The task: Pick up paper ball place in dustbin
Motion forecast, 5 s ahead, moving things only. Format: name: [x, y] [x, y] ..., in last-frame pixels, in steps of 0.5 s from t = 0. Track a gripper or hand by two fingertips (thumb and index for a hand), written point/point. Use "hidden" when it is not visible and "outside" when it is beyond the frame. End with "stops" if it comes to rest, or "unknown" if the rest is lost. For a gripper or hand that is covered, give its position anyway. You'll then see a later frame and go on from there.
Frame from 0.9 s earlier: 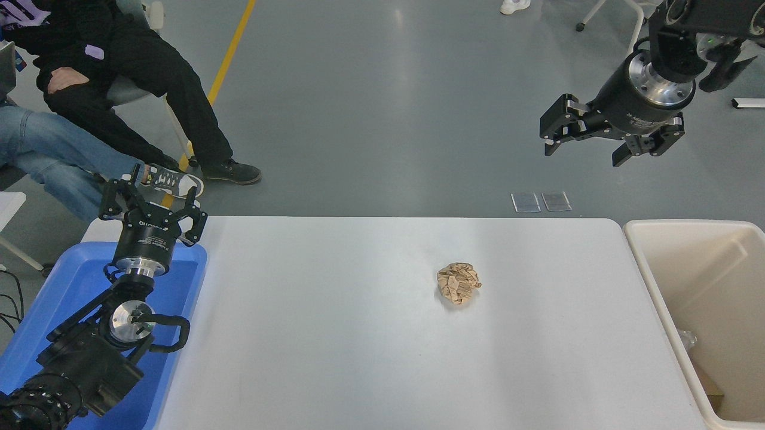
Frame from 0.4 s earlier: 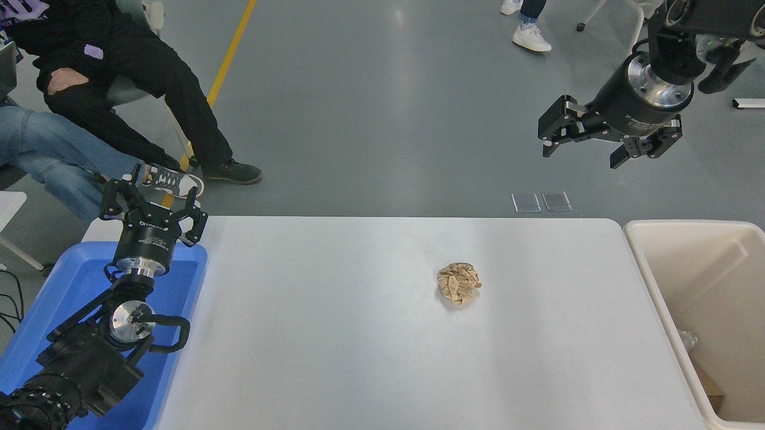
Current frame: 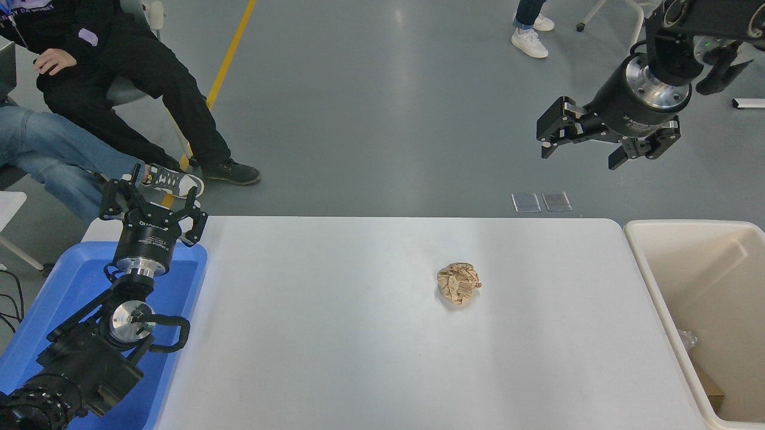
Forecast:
right gripper: [545, 155]/[612, 167] [542, 158]/[609, 170] [533, 163]/[599, 175] [516, 196]/[576, 207] [484, 233]/[534, 245] [449, 255]/[495, 271] [455, 259]/[492, 279] [462, 263]/[487, 280] [461, 266]/[477, 282] [454, 270]/[466, 284] [468, 266]/[480, 277]
left hand: [49, 59]/[39, 69] outside outside outside outside [56, 1]/[51, 7] outside outside outside [76, 56]/[66, 68] [75, 57]/[66, 69]

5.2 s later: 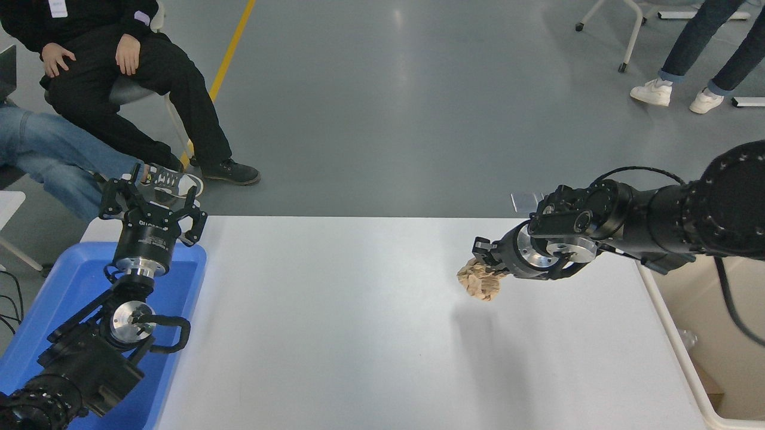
crumpled brown paper ball: [480, 279] [507, 212] [511, 186] [540, 173] [647, 164] [746, 222] [756, 264] [745, 287] [741, 295] hidden hidden
right gripper: [480, 262]/[493, 272] [516, 197]/[524, 203] [522, 168]/[531, 174] [552, 154]/[561, 159] [663, 147]/[672, 153] [764, 202]/[764, 210] [762, 248]/[764, 257] [747, 270]/[760, 286] [733, 279]/[753, 313] [730, 275]/[752, 343] [716, 273]/[742, 338]
left hand: [74, 57]/[66, 69] [76, 56]/[66, 69] [76, 56]/[66, 69] [76, 56]/[66, 69] [76, 56]/[66, 69] [76, 56]/[66, 69] [83, 52]/[78, 64] [65, 53]/[65, 61] [51, 46]/[53, 55] [34, 45]/[39, 52] [21, 37]/[26, 47]
right hand: [116, 62]/[123, 74] [118, 61]/[124, 73] [118, 61]/[124, 73] [118, 61]/[124, 73] [118, 61]/[124, 73] [118, 61]/[124, 73] [115, 81]/[124, 94] [114, 93]/[125, 105] stops

